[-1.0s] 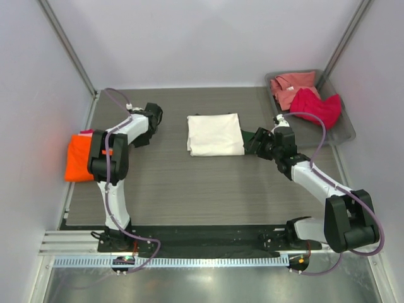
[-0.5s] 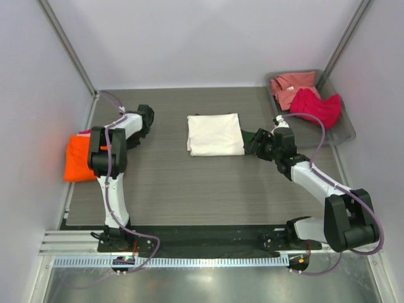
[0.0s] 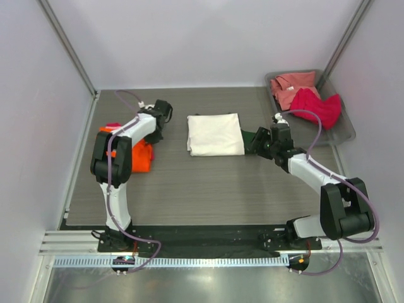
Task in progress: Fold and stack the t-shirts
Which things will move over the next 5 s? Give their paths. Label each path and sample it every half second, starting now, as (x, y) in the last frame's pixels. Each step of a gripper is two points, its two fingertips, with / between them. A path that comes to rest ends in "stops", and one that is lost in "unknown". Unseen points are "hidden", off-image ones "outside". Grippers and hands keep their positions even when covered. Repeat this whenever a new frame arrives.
white and green t-shirt: (220, 135) (220, 135) (220, 135) (220, 135) (219, 137) (205, 148) (164, 157) (142, 152) (140, 141) stops
folded orange t-shirt: (125, 150) (139, 147) stops
folded pink t-shirt: (129, 144) (143, 141) (146, 141) (146, 141) (146, 141) (146, 141) (146, 141) (146, 141) (146, 141) (146, 141) hidden
robot's left gripper: (148, 144)/(149, 144) (167, 136)/(183, 131) (182, 126)/(198, 120) (191, 127)/(200, 122) (198, 125)/(198, 125) (185, 131)/(185, 131) (131, 141)/(131, 141) (112, 138)/(113, 138) (115, 122)/(115, 122) (107, 125)/(124, 110) (154, 134)/(174, 126)
robot's right gripper: (248, 146)/(258, 150) (240, 128)/(253, 133) (233, 119)/(245, 124) (233, 118)/(238, 120) (232, 120)/(233, 120) (228, 131)/(229, 131) (189, 141)/(189, 141) (164, 135)/(165, 135) (163, 117)/(164, 117) (180, 127)/(197, 126) (228, 136)/(247, 136)

